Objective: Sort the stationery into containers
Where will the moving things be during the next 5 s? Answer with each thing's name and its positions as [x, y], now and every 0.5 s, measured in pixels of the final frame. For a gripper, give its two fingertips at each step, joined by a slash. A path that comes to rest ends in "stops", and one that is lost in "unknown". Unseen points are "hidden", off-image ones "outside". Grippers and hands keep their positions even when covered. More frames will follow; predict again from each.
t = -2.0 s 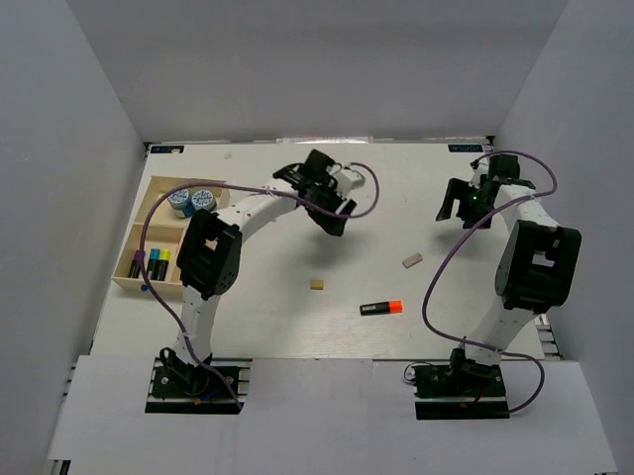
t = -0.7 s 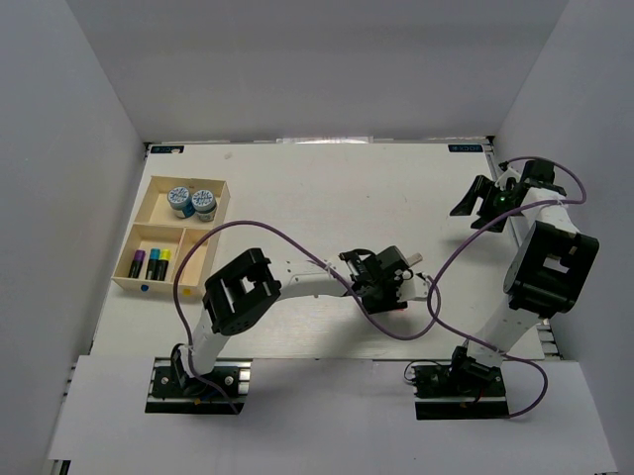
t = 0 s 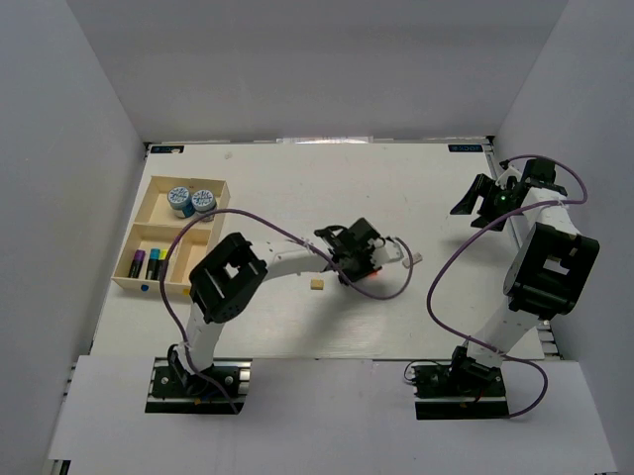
black highlighter with orange cap: [359, 274] [270, 200] [178, 207] [157, 245] [171, 261] [169, 263] [168, 264] [168, 264] [168, 264] hidden hidden
grey-white rectangular eraser: [412, 260] [412, 260] [412, 260] [412, 260] [412, 260] [412, 260] [412, 260] hidden hidden hidden [350, 238]
robot's left gripper: [352, 271]/[355, 278] [263, 202]/[270, 205] [169, 207]/[178, 207] [151, 248]/[160, 248] [153, 255]/[173, 253] [151, 223]/[176, 226] [163, 211]/[188, 218] [183, 199]/[206, 208] [201, 193]/[223, 201] [276, 208]/[286, 224] [316, 210]/[323, 233]
robot's right gripper: [452, 212]/[472, 223] [451, 213]/[470, 224] [441, 221]/[460, 231] [435, 221]/[455, 228] [426, 233]/[446, 236] [405, 251]/[427, 245] [400, 262]/[424, 252] [404, 265]/[424, 256] [401, 264]/[415, 257] [347, 228]/[351, 225] [344, 239]/[341, 242]

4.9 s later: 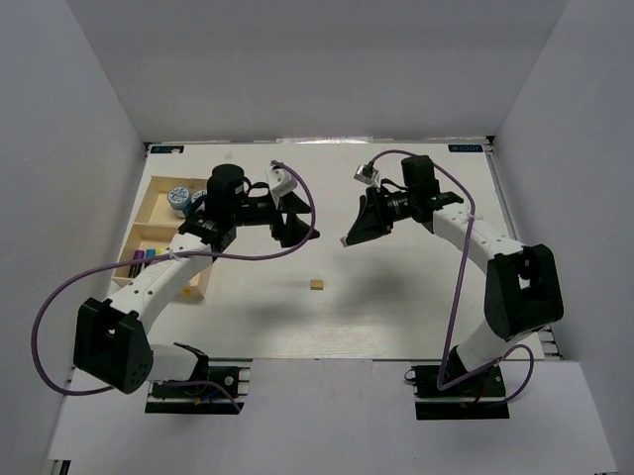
grey-white rectangular eraser: [350, 238] [348, 240] [344, 240] [324, 233] [281, 224] [198, 219] [194, 238] [197, 254] [200, 258] hidden hidden
robot's left gripper: [312, 210]/[320, 233] [335, 221]/[338, 248] [344, 229]/[346, 251] [344, 237]/[345, 244] [282, 216]/[285, 218] [195, 221]/[199, 222] [185, 248]/[189, 249] [179, 252]/[196, 253] [250, 223]/[261, 230] [313, 251]/[318, 267] [316, 271]/[318, 289]
robot's right gripper: [344, 240]/[342, 242] [343, 239]/[340, 242] [340, 241]/[337, 245] [341, 239]/[336, 246] [363, 225]/[375, 223] [372, 236]/[389, 230] [372, 236]/[388, 231] [372, 237]/[388, 231] [373, 237]/[389, 232] [381, 235]/[401, 231] [385, 235]/[404, 231]

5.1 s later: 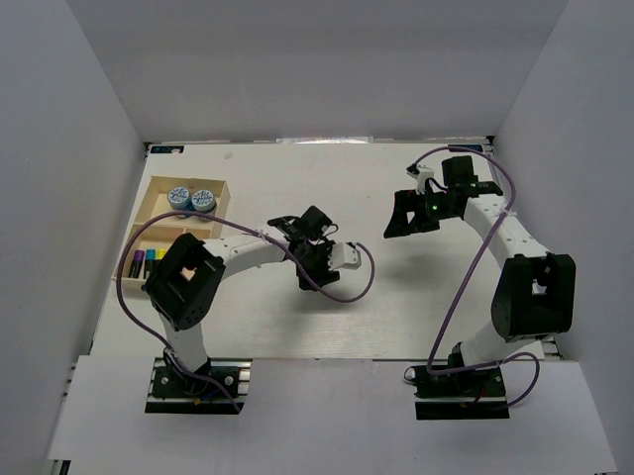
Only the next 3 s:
robot's left gripper: [317, 272]/[319, 290] [319, 282]/[319, 288] [293, 224]/[297, 228] [189, 220]/[195, 221] [187, 254]/[193, 255] [180, 244]/[207, 249] [201, 156]/[227, 160]
robot's right gripper: [385, 235]/[405, 231] [385, 235]/[405, 232] [385, 235]/[405, 232] [385, 235]/[404, 232] [385, 235]/[404, 232] [386, 235]/[406, 232] [407, 188]/[432, 185]

